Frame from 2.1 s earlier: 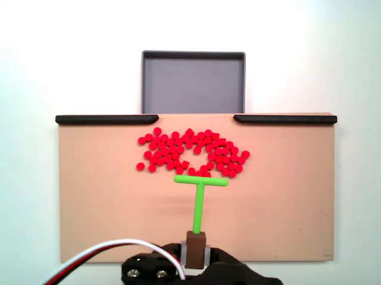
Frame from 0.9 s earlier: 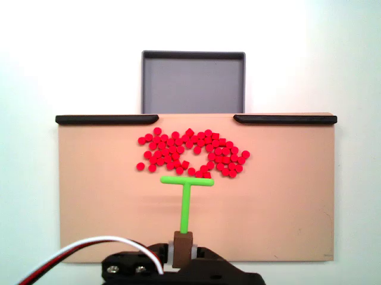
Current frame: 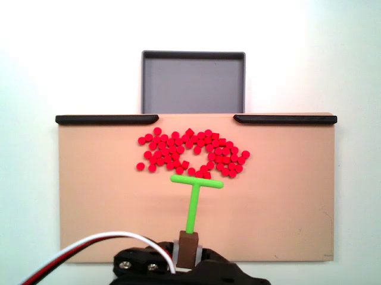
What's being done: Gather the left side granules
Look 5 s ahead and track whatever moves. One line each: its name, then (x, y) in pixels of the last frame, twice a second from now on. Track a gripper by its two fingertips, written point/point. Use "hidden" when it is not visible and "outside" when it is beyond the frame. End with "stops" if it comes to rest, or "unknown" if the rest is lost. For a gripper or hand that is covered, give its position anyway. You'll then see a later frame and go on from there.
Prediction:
green T-shaped pusher with brown handle: (193, 220) (193, 215) (190, 211) (174, 212) (158, 214) (144, 214) (128, 211) (112, 209) (102, 204) (96, 198) (90, 192)
black robot gripper: (176, 242)/(200, 247) (176, 235)/(199, 241) (171, 230)/(194, 237) (151, 230)/(172, 241) (132, 229)/(150, 245) (114, 226)/(130, 244) (98, 219)/(111, 239) (83, 215)/(94, 236) (73, 207)/(82, 229) (68, 201)/(76, 221) (62, 193)/(69, 214)

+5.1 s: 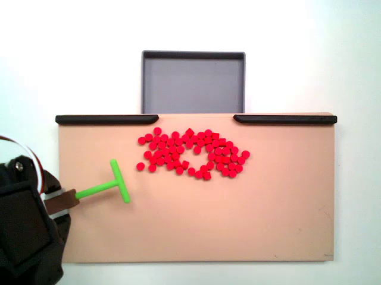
green T-shaped pusher with brown handle: (89, 191) (87, 182) (88, 176) (91, 173) (97, 174) (100, 174) (103, 172) (108, 171) (114, 169) (121, 167) (130, 165)
black robot gripper: (61, 191)/(67, 213) (61, 181)/(67, 202) (63, 174)/(68, 195) (67, 171)/(71, 192) (73, 172)/(77, 191) (76, 172)/(80, 191) (79, 171)/(83, 190) (84, 169)/(88, 188) (90, 167)/(95, 186) (98, 165)/(102, 184) (107, 163)/(111, 182)

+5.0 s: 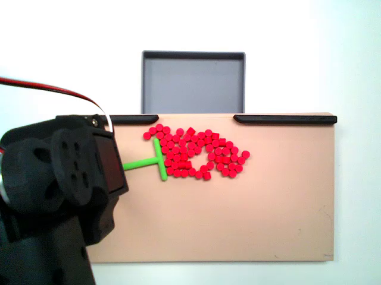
green T-shaped pusher with brown handle: (130, 165) (129, 163) (125, 163) (134, 175) (164, 195) (186, 208) (191, 210) (193, 211) (192, 212) (186, 212) (178, 212)
black robot gripper: (107, 163)/(111, 182) (106, 161)/(110, 180) (101, 161)/(106, 181) (108, 180)/(119, 198) (138, 210)/(158, 221) (168, 227)/(191, 233) (177, 230)/(201, 233) (181, 231)/(204, 233) (180, 232)/(204, 233) (173, 233)/(197, 234) (165, 234)/(189, 234)

